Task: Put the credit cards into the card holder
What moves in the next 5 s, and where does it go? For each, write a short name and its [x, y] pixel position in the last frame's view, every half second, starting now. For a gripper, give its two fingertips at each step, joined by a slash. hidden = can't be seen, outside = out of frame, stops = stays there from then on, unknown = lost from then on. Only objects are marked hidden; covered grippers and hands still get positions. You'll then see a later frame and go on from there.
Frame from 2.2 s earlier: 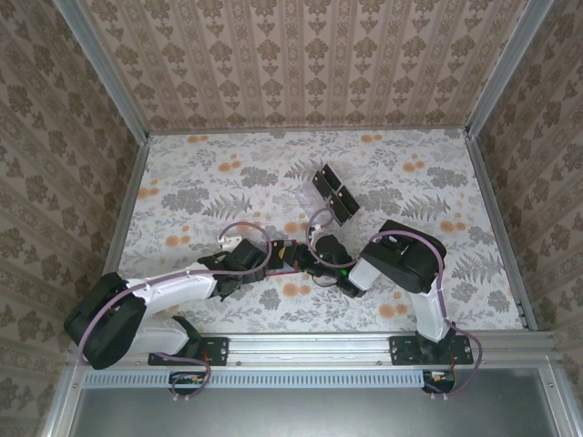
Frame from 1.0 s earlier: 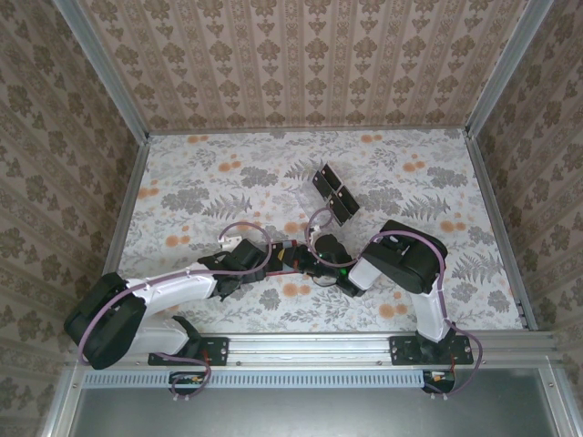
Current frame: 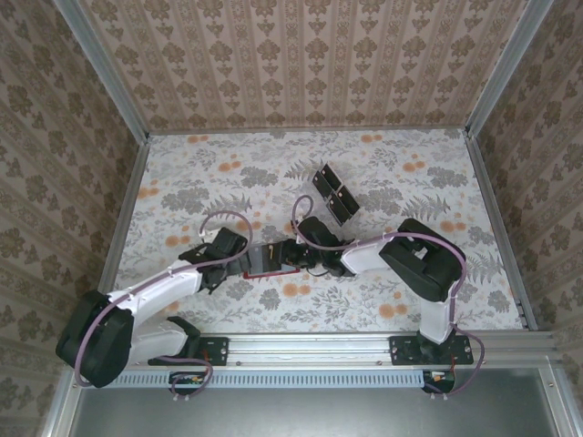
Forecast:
black credit card: [274, 257] [274, 257] [277, 256] [274, 256] [265, 259] [262, 260] stops
robot's left gripper: [207, 265]/[239, 257] [208, 267]/[239, 258] [210, 269]/[241, 261] [210, 269]/[241, 261] [211, 268]/[243, 262] [211, 268]/[242, 261] [212, 266]/[242, 258] [212, 268]/[243, 259] [212, 267]/[243, 260] [218, 254]/[249, 246] [220, 253]/[250, 245]
robot's right gripper: [273, 254]/[280, 256] [273, 254]/[282, 256] [278, 254]/[287, 255] [280, 254]/[283, 255] [272, 258]/[275, 258] [265, 258]/[275, 259] [268, 255]/[277, 255] [267, 258]/[273, 258] [265, 259]/[271, 259] [272, 246]/[288, 245] [280, 255]/[298, 247]

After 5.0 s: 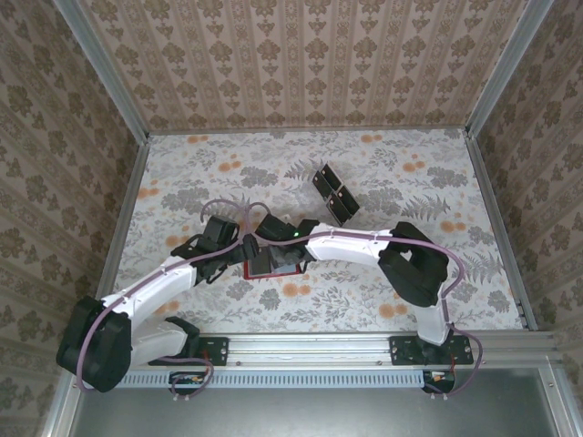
red card holder: [272, 260] [272, 260] [272, 260] [272, 260] [272, 261] [271, 261] [277, 260] [287, 258] [292, 258] stops
robot's left gripper: [220, 253]/[250, 245] [219, 257]/[249, 247] [219, 257]/[249, 248] [232, 255]/[260, 246] [236, 257]/[262, 247] [241, 255]/[267, 246] [260, 250]/[285, 243] [274, 250]/[300, 245] [279, 243]/[304, 238] [284, 247]/[311, 242] [285, 248]/[311, 244]
robot's right gripper: [279, 255]/[298, 247] [289, 256]/[304, 248] [297, 249]/[302, 247] [306, 250]/[307, 250] [299, 252]/[300, 251] [297, 251]/[297, 251] [295, 250]/[295, 250] [305, 247]/[313, 249] [310, 245]/[321, 248] [319, 248]/[327, 250] [313, 253]/[314, 253]

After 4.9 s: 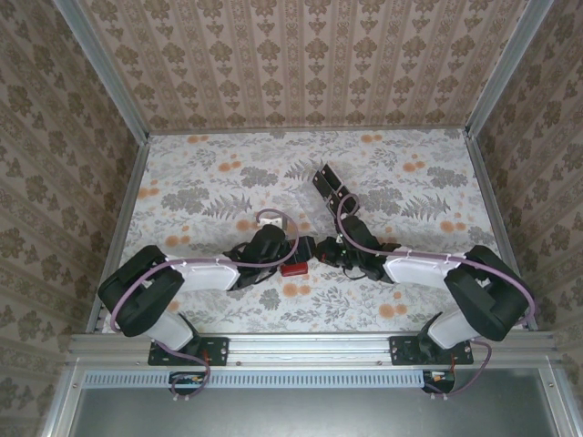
robot's left gripper: [286, 248]/[311, 244] [284, 249]/[309, 244] [279, 248]/[306, 243] [264, 237]/[292, 232] [245, 250]/[276, 249] [250, 261]/[280, 263] stops
robot's right gripper: [316, 252]/[316, 252] [304, 262]/[305, 262] [301, 262]/[302, 262] [302, 263]/[302, 263] [301, 263]/[302, 263] [301, 263]/[302, 263] [300, 259]/[301, 259] [294, 241]/[306, 243] [291, 249]/[303, 248] [299, 249]/[300, 249] [299, 248]/[299, 248]

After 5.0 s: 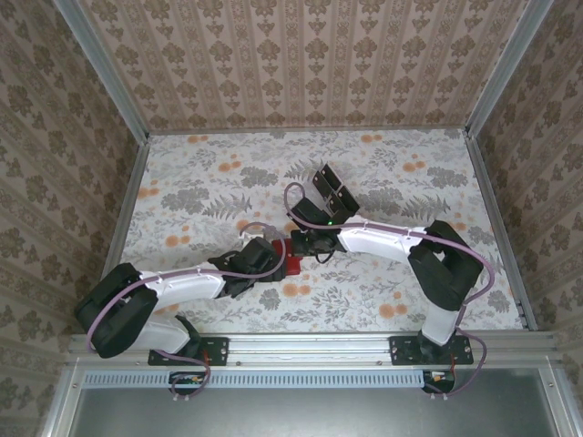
robot's right gripper: [299, 248]/[299, 248] [289, 248]/[290, 248] [287, 252]/[287, 252] [287, 252]/[288, 252] [289, 254]/[290, 254] stops

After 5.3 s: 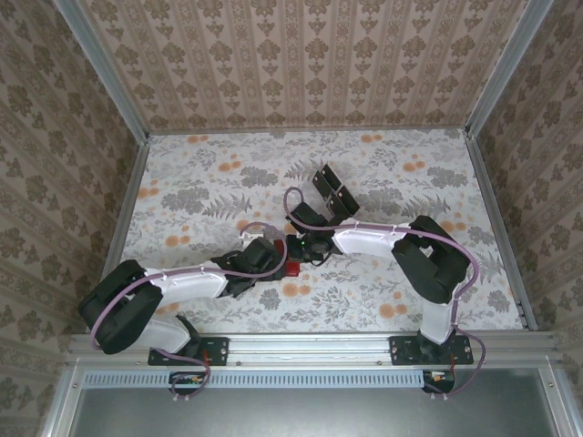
robot's left gripper: [247, 264]/[278, 263] [245, 263]/[275, 261] [239, 245]/[269, 242] [243, 249]/[272, 247] stops

